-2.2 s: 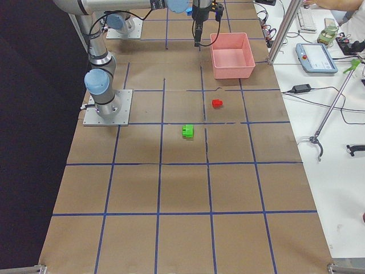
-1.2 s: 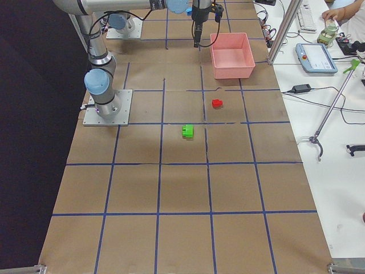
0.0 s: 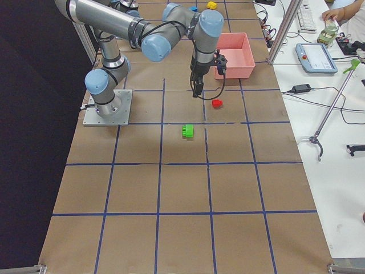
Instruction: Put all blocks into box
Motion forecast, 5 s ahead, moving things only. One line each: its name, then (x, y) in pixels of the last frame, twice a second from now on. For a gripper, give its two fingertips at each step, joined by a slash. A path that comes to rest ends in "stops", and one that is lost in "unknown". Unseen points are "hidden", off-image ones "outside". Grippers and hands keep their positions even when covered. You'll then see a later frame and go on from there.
green block: (188, 131) (188, 131) (188, 131) (188, 131) (188, 131) (188, 131) (189, 130) (191, 129) (194, 124) (201, 105) (208, 87)
blue block: (190, 11) (190, 11) (190, 11) (190, 11) (190, 11) (190, 11) (202, 11) (214, 11) (224, 14) (226, 29) (228, 43)
left gripper (near arm): (196, 97)/(197, 92) (195, 110)/(195, 105) (193, 123)/(194, 117) (193, 133)/(193, 127) (192, 135)/(192, 129) (191, 137)/(191, 131) (192, 136)/(192, 130) (194, 135)/(194, 129) (196, 129)/(196, 124) (203, 111)/(203, 106) (211, 93)/(211, 88)
right gripper (far arm): outside outside outside (196, 11)/(190, 8) (195, 11)/(190, 8) (195, 11)/(190, 9) (207, 11)/(202, 9) (219, 11)/(215, 9) (229, 14)/(225, 12) (231, 27)/(227, 25) (233, 41)/(228, 37)

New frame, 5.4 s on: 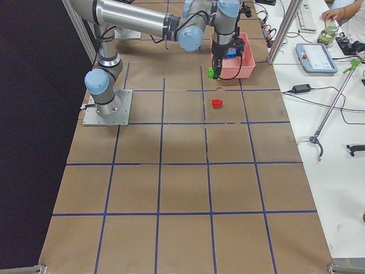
green block: (214, 73) (219, 56) (224, 46) (225, 53) (225, 59) (225, 63) (226, 64) (226, 64) hidden hidden hidden
yellow block: hidden hidden hidden (212, 6) hidden hidden hidden (215, 1) (221, 2) (227, 3) (234, 22)
left gripper (near arm): (216, 79)/(216, 74) (221, 61)/(221, 57) (225, 51)/(225, 47) (227, 59)/(227, 55) (228, 57)/(228, 53) (229, 56)/(229, 51) (231, 58)/(231, 53) (239, 70)/(240, 65) (234, 86)/(235, 81) (228, 102)/(230, 97) (223, 107)/(224, 102)
right gripper (far arm): (234, 51)/(230, 47) outside outside outside outside outside outside outside outside (224, 6)/(224, 2) (231, 24)/(231, 20)

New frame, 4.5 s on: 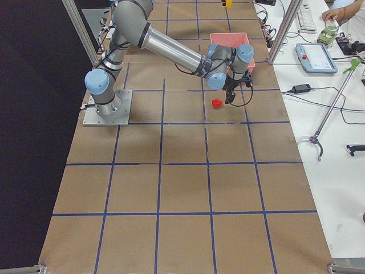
red block: (217, 103) (218, 103) (219, 102) (221, 101) (226, 89) (230, 69) (229, 54) (226, 56) (223, 58) stops
yellow block: (228, 3) (234, 23) (232, 33) (230, 44) (229, 48) stops
left gripper (near arm): (227, 103)/(229, 99) (223, 107)/(224, 102) (224, 106)/(225, 101) (224, 104)/(225, 100) (230, 92)/(231, 89) (234, 72)/(234, 68) (233, 56)/(234, 53) (232, 57)/(233, 53) (231, 58)/(232, 54) (223, 57)/(224, 53) (215, 56)/(216, 52)
right gripper (far arm): (224, 6)/(224, 2) (231, 25)/(231, 20) (230, 30)/(230, 26) (229, 36)/(229, 32) (221, 22)/(221, 18) outside outside outside outside outside outside

